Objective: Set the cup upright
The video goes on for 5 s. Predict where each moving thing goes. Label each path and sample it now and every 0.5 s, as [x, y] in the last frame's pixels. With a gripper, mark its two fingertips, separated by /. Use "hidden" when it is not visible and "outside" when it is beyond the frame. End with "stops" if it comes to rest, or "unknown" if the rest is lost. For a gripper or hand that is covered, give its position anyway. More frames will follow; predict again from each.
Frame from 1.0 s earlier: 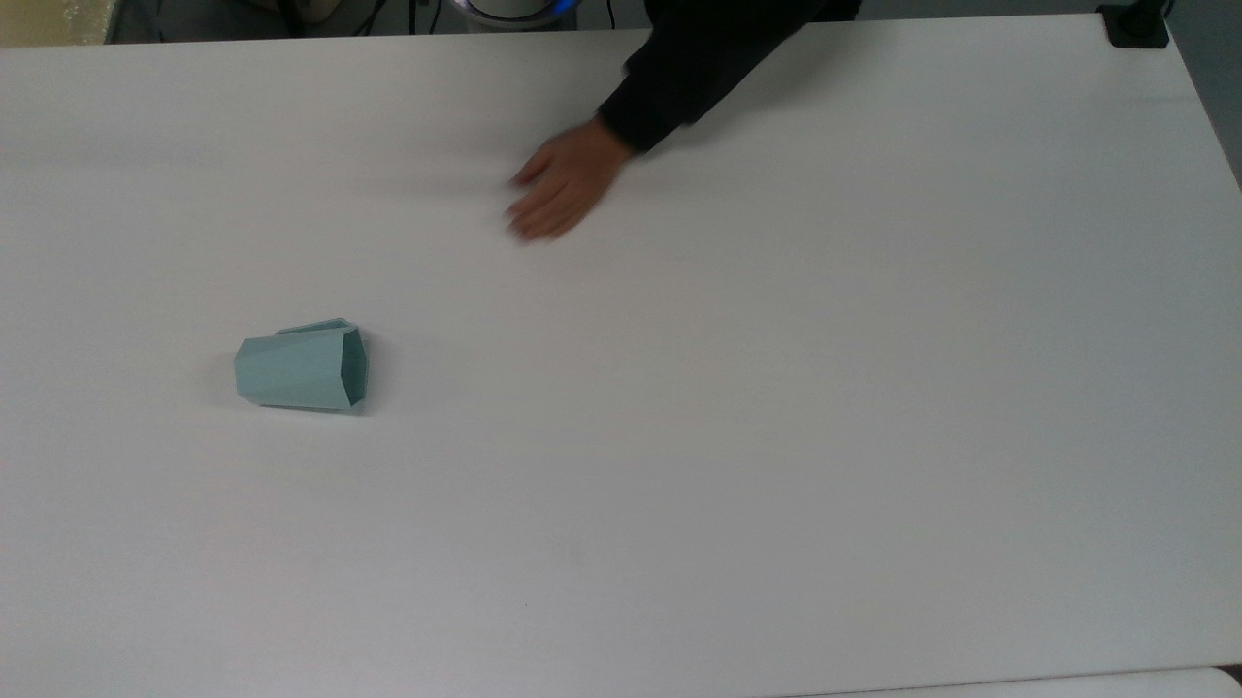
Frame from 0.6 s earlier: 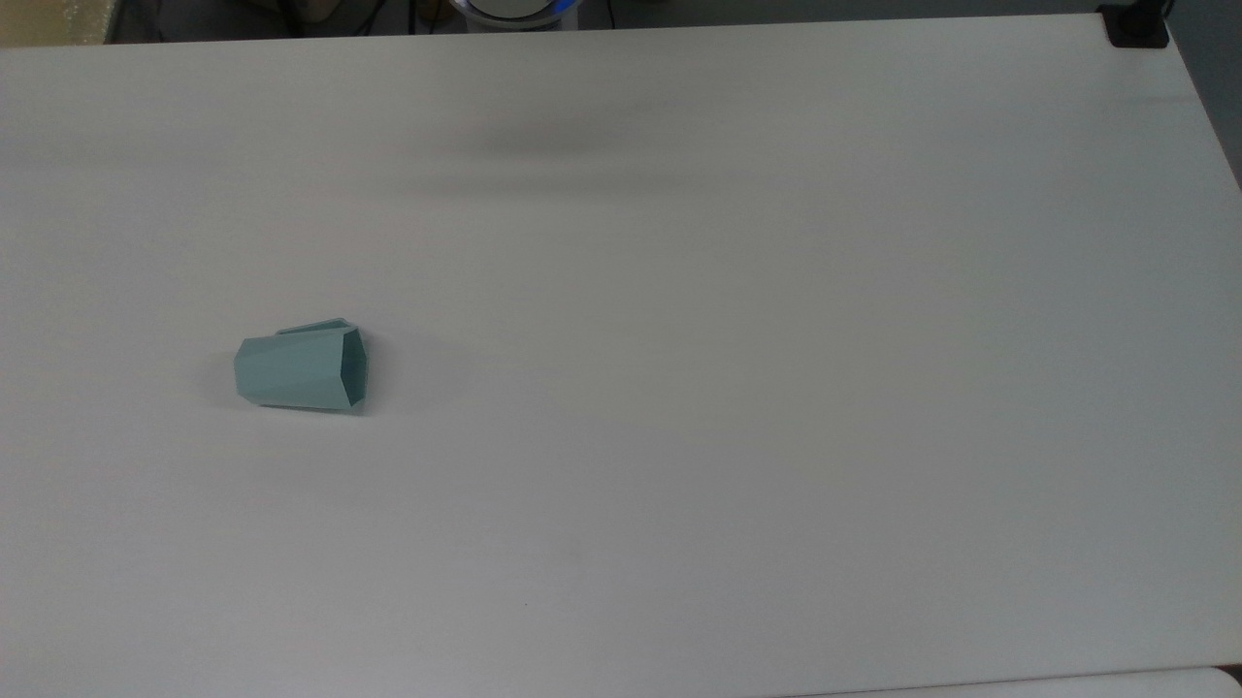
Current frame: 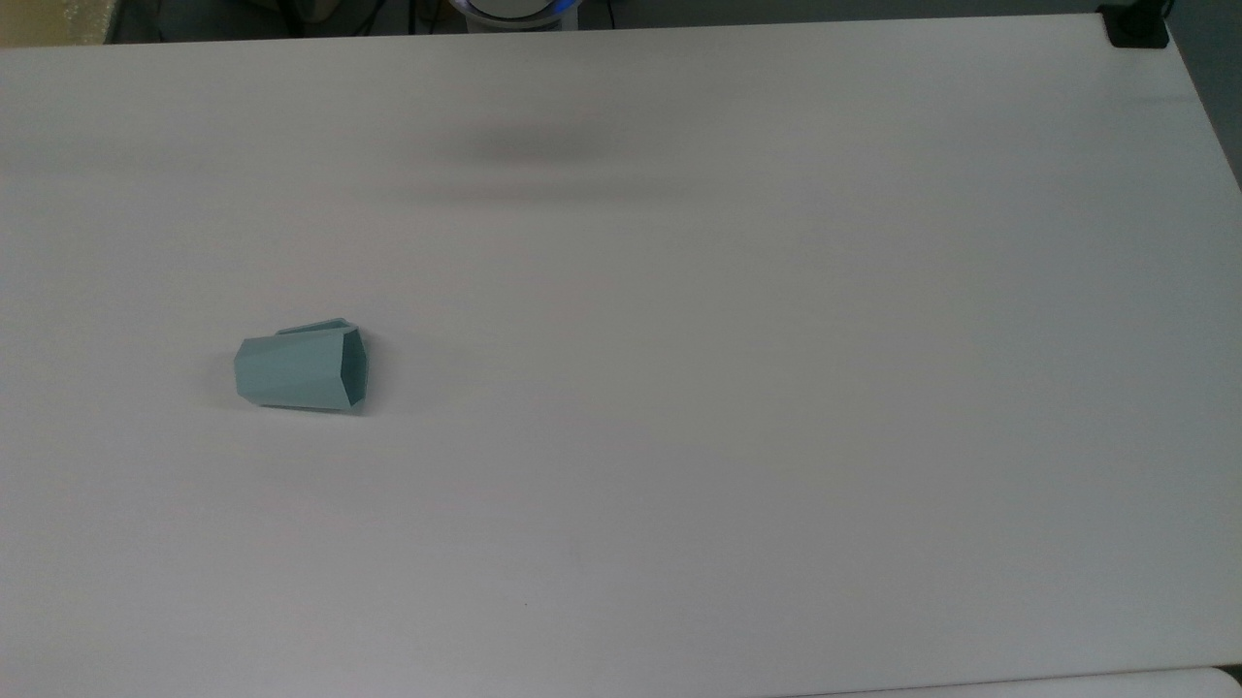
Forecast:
teal hexagonal cup: [303, 366] [303, 366] [303, 366] [303, 366] [303, 366] [303, 366] [303, 366] [303, 367] [303, 370] [313, 311] [382, 276]
robot gripper: outside [325, 127]/[446, 154] [366, 229]/[468, 276] [370, 301]/[453, 340] [337, 313]/[414, 350] [302, 325]/[376, 358] [278, 336]/[342, 364] [289, 351]/[317, 361] [289, 355]/[311, 361] [302, 292]/[315, 297] [394, 259]/[398, 264]

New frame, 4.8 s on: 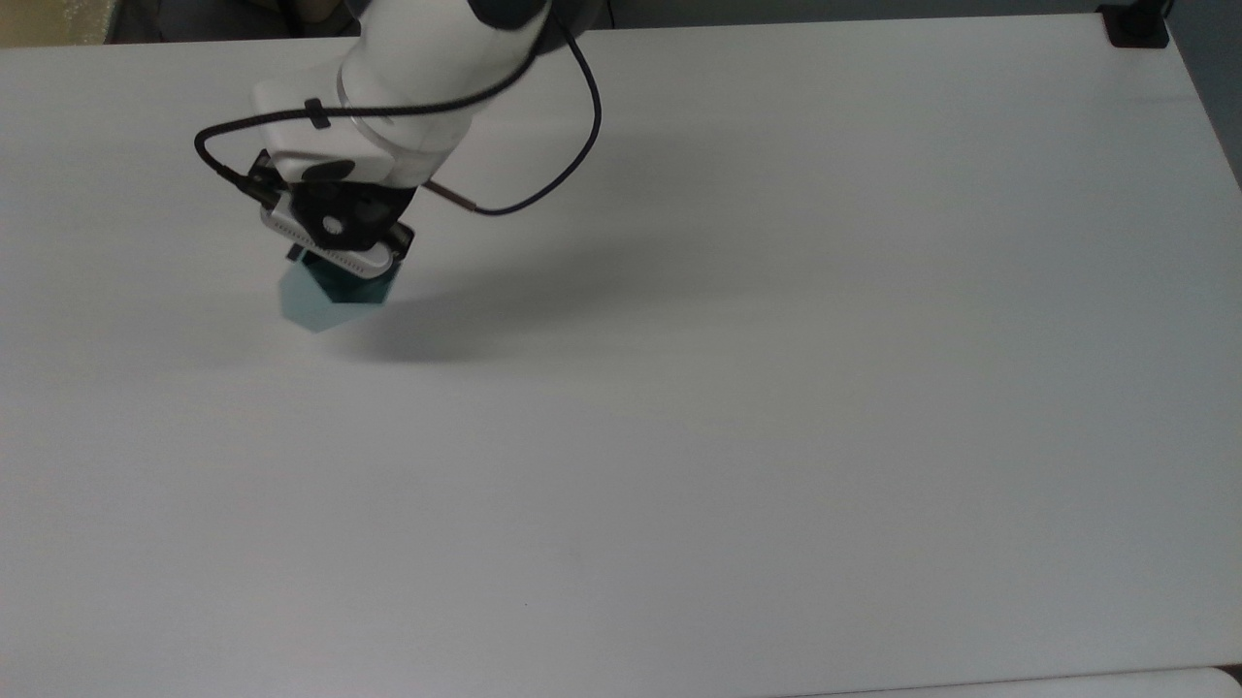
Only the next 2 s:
teal hexagonal cup: [338, 279] [427, 273] [507, 269] [526, 277] [524, 281]
robot gripper: [345, 260]/[355, 266] [442, 258]/[442, 263] [528, 257]/[519, 261] [547, 268]/[535, 273] [541, 266]/[487, 250]

